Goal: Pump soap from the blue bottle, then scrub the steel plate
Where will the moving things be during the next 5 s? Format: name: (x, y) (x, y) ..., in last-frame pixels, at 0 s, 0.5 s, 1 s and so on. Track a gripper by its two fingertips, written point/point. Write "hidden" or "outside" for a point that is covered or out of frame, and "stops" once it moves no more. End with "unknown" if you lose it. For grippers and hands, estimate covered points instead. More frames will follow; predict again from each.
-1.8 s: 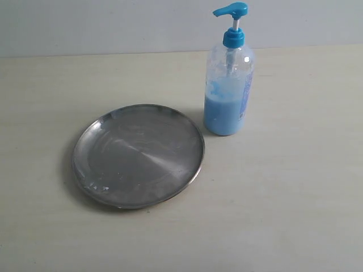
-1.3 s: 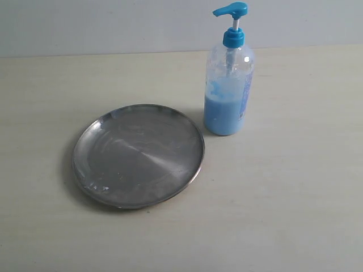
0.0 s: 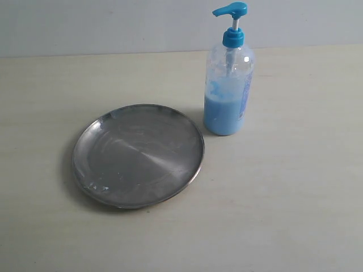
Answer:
robot's right gripper: outside outside (357, 70)/(357, 70) (335, 92)/(335, 92) (327, 96)/(327, 96) (304, 101)/(304, 101) (292, 61)/(292, 61) (299, 66)/(300, 66) (281, 96)/(281, 95) (237, 106)/(278, 89) (217, 87)/(260, 70)

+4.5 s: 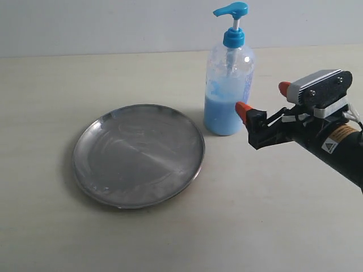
blue soap pump bottle: (229, 80) (229, 80) (229, 80) (229, 80) (229, 80) (227, 79) (222, 80) (211, 83) (206, 84) stops
robot's right gripper: (237, 106)/(278, 89) (217, 87)/(260, 70) (213, 76)/(257, 58) (207, 83)/(247, 64) (202, 79)/(241, 61) (201, 74)/(234, 60) (198, 76)/(230, 61) (190, 83)/(220, 62) (180, 88)/(209, 61) stops

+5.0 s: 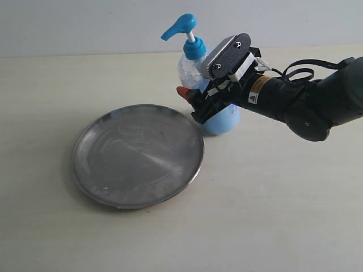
robot's left gripper: outside outside outside outside outside outside outside outside outside outside (26, 37)/(27, 37)

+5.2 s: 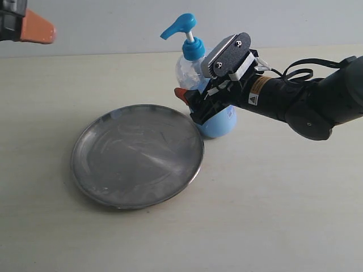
robot's left gripper: (51, 31)/(51, 31) (130, 16)/(131, 16) outside outside (187, 0)/(187, 0) (190, 9)/(191, 9) (192, 11)/(192, 12) (192, 20)/(192, 20) (194, 27)/(194, 28) (196, 36)/(197, 36) (203, 37)/(204, 37)

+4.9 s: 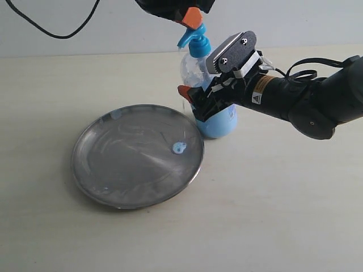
blue soap pump bottle: (208, 86) (207, 86) (206, 85) (208, 84) (214, 81) (220, 79) (229, 76) (237, 75) (241, 74) stops
robot's left gripper: (202, 37)/(203, 38) (204, 37)/(204, 37) (202, 16)/(202, 16) outside outside (142, 17)/(143, 18) (133, 81)/(134, 81) stops
robot's right gripper: (177, 91)/(206, 64) (178, 90)/(207, 64) (179, 91)/(208, 63) (179, 91)/(207, 62) (184, 85)/(215, 60) (197, 76)/(232, 59) (201, 73)/(236, 58) (213, 68)/(248, 56) (213, 69)/(248, 56) (209, 70)/(250, 55) (209, 70)/(250, 54)

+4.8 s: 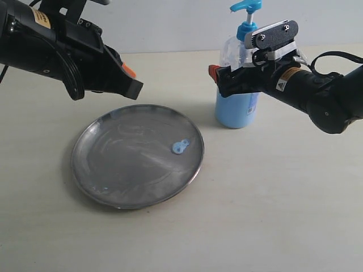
robot's left gripper: (133, 78)/(134, 79) (133, 78)/(134, 79) (133, 78)/(134, 79) (134, 77)/(135, 77) (135, 73)/(135, 74) (137, 73)/(138, 74) (147, 73)/(148, 73) (144, 90)/(144, 90) (141, 94)/(141, 95) (141, 101)/(142, 101) (149, 147)/(149, 147)
robot's right gripper: (209, 70)/(250, 54) (209, 69)/(250, 53) (214, 45)/(260, 28) (224, 33)/(273, 17) (229, 58)/(284, 36) (328, 63)/outside outside outside outside outside outside

